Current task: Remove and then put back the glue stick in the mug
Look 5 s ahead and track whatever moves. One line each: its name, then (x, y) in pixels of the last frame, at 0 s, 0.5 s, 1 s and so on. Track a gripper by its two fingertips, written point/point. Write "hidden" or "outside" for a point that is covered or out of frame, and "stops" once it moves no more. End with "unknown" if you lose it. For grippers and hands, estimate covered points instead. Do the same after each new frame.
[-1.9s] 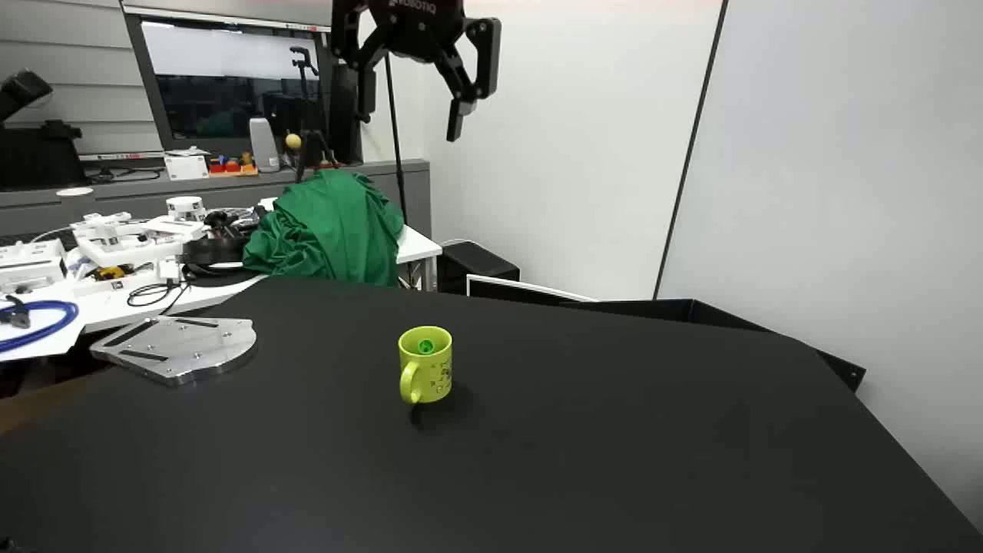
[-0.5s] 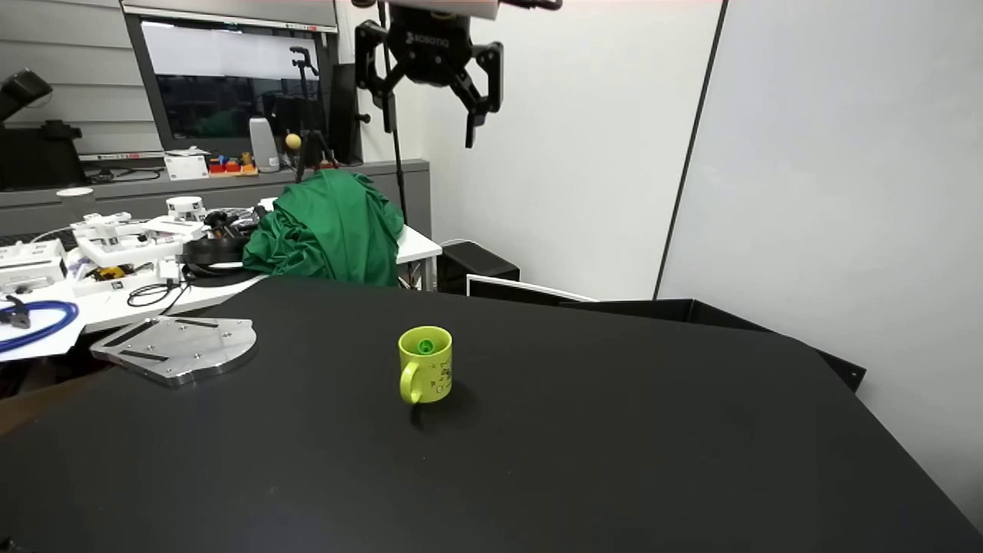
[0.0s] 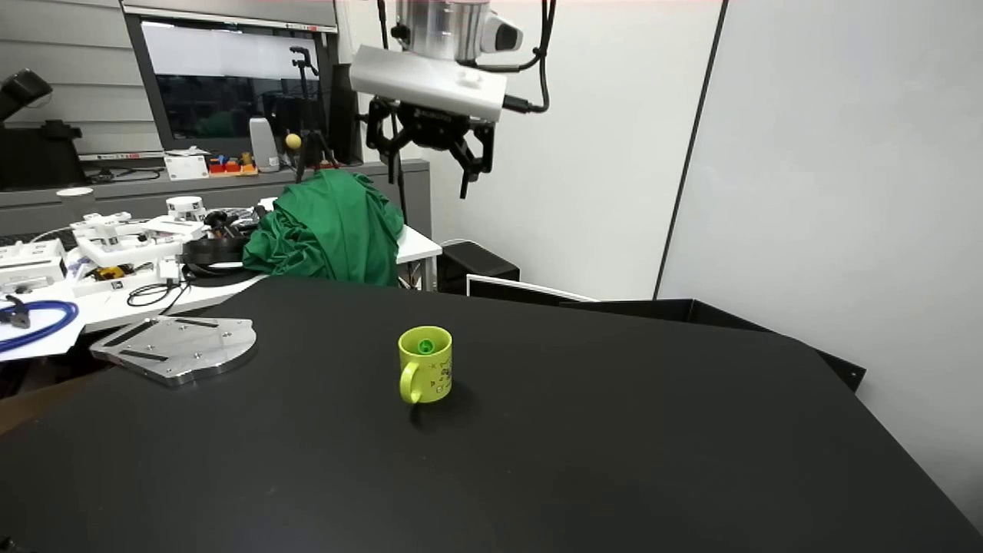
gripper: (462, 194)/(398, 182) (456, 237)/(397, 226) (460, 277)/(404, 266) (455, 307)/(400, 294) (456, 306)/(400, 294) (458, 307)/(404, 295) (456, 319)/(404, 310) (440, 326)/(388, 318) (437, 333)/(385, 326) stops

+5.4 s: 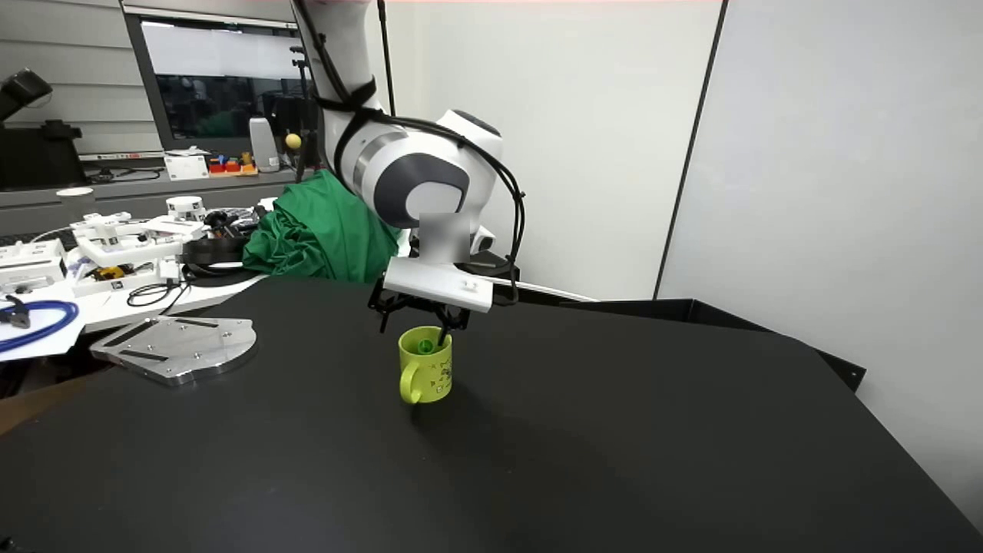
green glue stick: (425, 364) (423, 364) (418, 363) (420, 363) (422, 339) (422, 340) (416, 359) (415, 358) (415, 358) (420, 361) (422, 362)
gripper: (439, 342)/(387, 331) (435, 343)/(391, 333) (420, 347)/(401, 342) (426, 351)/(408, 345) (430, 329)/(411, 323) (431, 287)/(412, 281) (435, 265)/(412, 259) (445, 285)/(394, 270) (448, 297)/(393, 290) (427, 300)/(374, 305) (432, 310)/(379, 319)

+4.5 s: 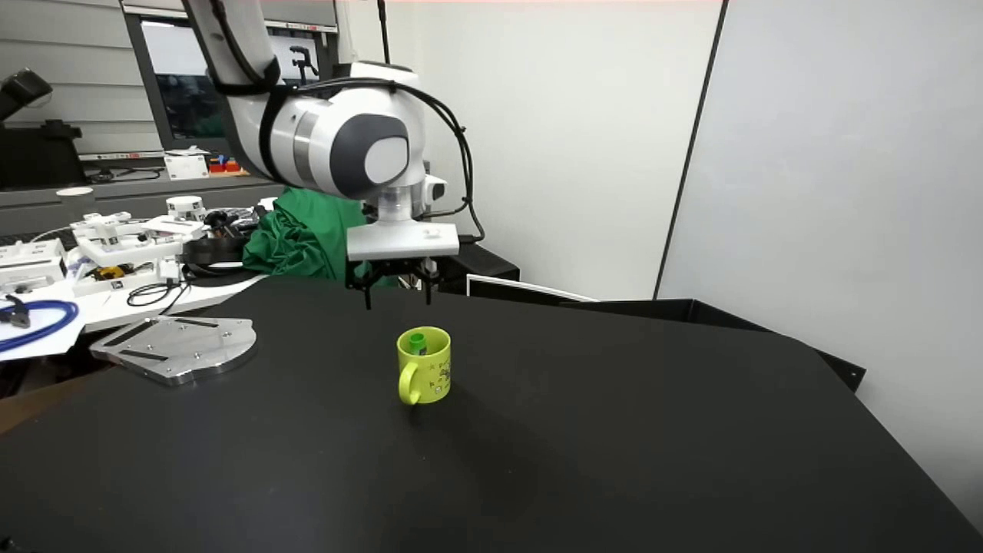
green glue stick: (421, 361) (422, 362) (422, 363) (422, 363) (422, 363) (424, 358) (431, 332) (444, 295) (465, 288) (495, 321) (524, 337)
gripper: (426, 301)/(373, 306) (433, 311)/(380, 320) (442, 320)/(388, 328) (446, 331)/(390, 337) (438, 341)/(399, 345) (431, 344)/(414, 345) (441, 315)/(424, 317) (448, 266)/(431, 267) (475, 263)/(456, 263) (525, 321)/(505, 320) (535, 326)/(518, 324)

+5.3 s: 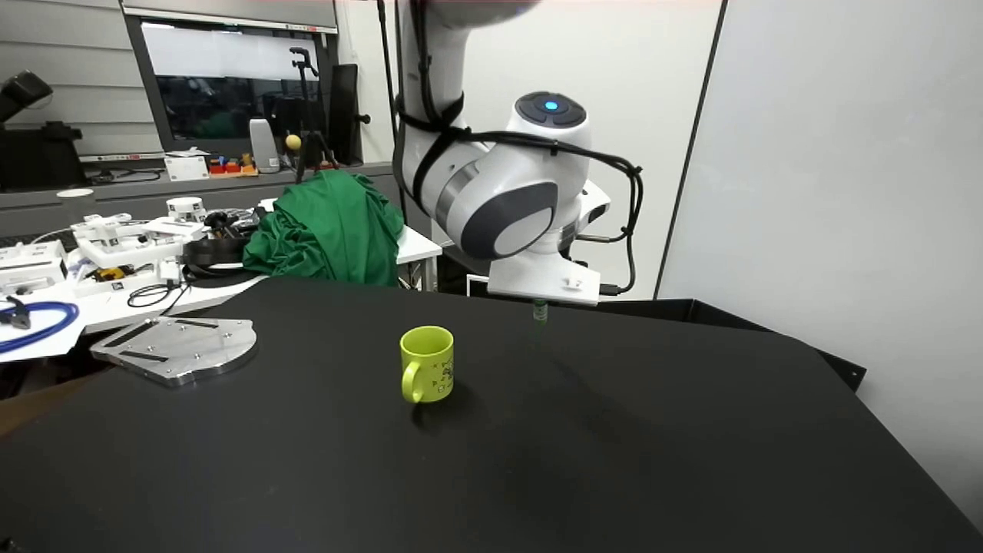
green glue stick: (541, 304) hidden hidden hidden (545, 361) (538, 360) (527, 357) (514, 355) (501, 353) (488, 350) (493, 351)
gripper: (549, 299)/(533, 297) (549, 337)/(534, 335) (555, 368)/(540, 365) (554, 380)/(539, 375) (563, 348)/(524, 338) (562, 328)/(513, 314) (574, 315)/(524, 302) (568, 323)/(521, 313) (540, 336)/(496, 328) (523, 346)/(480, 339) (521, 351)/(489, 346)

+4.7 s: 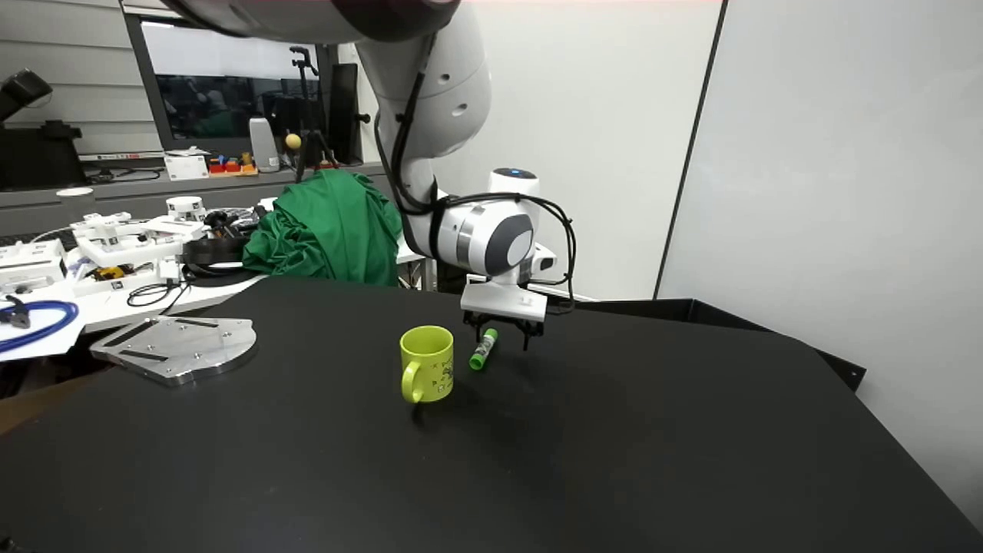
green glue stick: (484, 349) (497, 351) (503, 347) (501, 324) (487, 306) (456, 293) (426, 281) (416, 285) (419, 303) (421, 320) (424, 343)
gripper: (524, 347)/(482, 341) (520, 350)/(496, 347) (516, 348)/(503, 346) (515, 320)/(501, 318) (498, 304)/(483, 300) (466, 314)/(450, 307) (434, 302)/(419, 292) (421, 309)/(407, 298) (424, 326)/(412, 315) (427, 343)/(415, 332) (428, 355)/(417, 344)

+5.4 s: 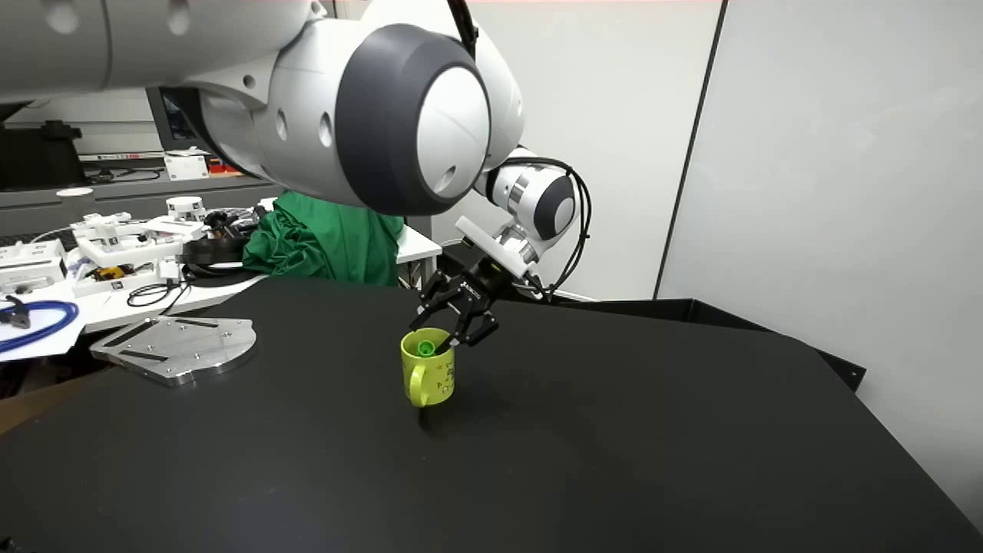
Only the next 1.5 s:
gripper: (437, 356)/(413, 333) (445, 328)/(410, 294) (469, 274)/(428, 247) (509, 238)/(465, 225)

